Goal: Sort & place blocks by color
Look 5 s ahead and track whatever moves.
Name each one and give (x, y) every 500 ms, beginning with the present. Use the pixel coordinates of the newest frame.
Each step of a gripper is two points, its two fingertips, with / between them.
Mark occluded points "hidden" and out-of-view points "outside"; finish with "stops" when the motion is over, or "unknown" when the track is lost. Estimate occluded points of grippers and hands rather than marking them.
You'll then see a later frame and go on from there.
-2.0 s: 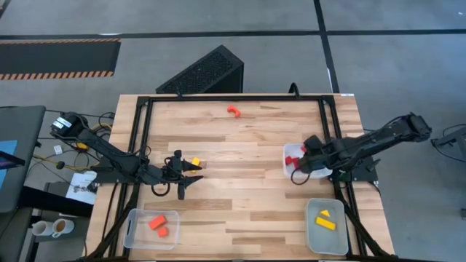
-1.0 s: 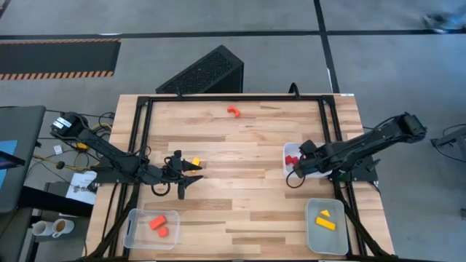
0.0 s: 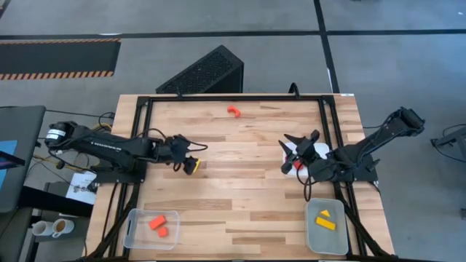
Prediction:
yellow cylinder block: (195, 164) (195, 164) hidden (217, 167) (226, 178) (225, 178) (224, 184) (221, 181) stops
robot's left gripper: (190, 151)/(198, 159) (193, 160)/(200, 168) (193, 165)/(198, 171) (224, 166)/(225, 171) (230, 178)/(230, 182) (229, 176)/(230, 181) (229, 177)/(229, 182) (226, 176)/(226, 181) (217, 174)/(219, 178) (224, 180)/(224, 184) (222, 180)/(223, 184)
robot's right gripper: (279, 140)/(284, 134) (278, 141)/(282, 136) (277, 142)/(281, 137) (260, 155)/(263, 149) (235, 176)/(233, 164) (228, 180)/(224, 171) (220, 186)/(214, 181) (224, 186)/(217, 181) (218, 187)/(216, 175) stops

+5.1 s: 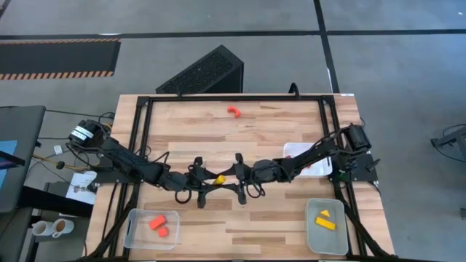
yellow cylinder block: (219, 180) (218, 180) (232, 173) (273, 188) (321, 209) (320, 212) (318, 215) stops
orange arch block: (234, 111) (234, 111) (234, 111) (234, 111) (234, 111) (234, 111) (234, 111) (234, 111) (234, 112) (236, 114) (232, 125)
robot's left gripper: (222, 180)/(222, 184) (221, 180)/(222, 185) (219, 176)/(221, 188) (213, 168)/(215, 178) (214, 169)/(217, 180) (216, 167)/(218, 178) (224, 116)/(228, 126) (227, 109)/(230, 117) (227, 104)/(231, 110) (229, 108)/(232, 111) (226, 119)/(226, 119)
robot's right gripper: (218, 183)/(218, 174) (218, 181)/(219, 175) (227, 175)/(228, 169) (280, 194)/(280, 188) (319, 212)/(321, 204) (308, 213)/(311, 202) (277, 192)/(278, 179) (273, 184)/(275, 172) (275, 189)/(276, 176) stops

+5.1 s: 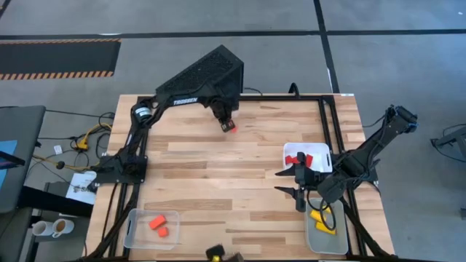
orange arch block: (232, 127) (225, 148) (197, 177) (167, 208) (159, 223) stops
robot's left gripper: (227, 121)/(227, 121) (222, 138)/(222, 138) (191, 169)/(191, 169) (162, 205)/(162, 205) (158, 216)/(158, 220) (174, 201)/(173, 210) (172, 177)/(172, 177) (166, 154)/(166, 154) (176, 158)/(176, 158) (175, 171)/(175, 171) (178, 168)/(178, 168)
robot's right gripper: (275, 188)/(276, 175) (275, 187)/(276, 174) (275, 187)/(276, 174) (271, 180)/(273, 167) (269, 177)/(272, 164) (267, 180)/(267, 166) (268, 161)/(269, 152) (286, 140)/(287, 137) (292, 137)/(293, 136) stops

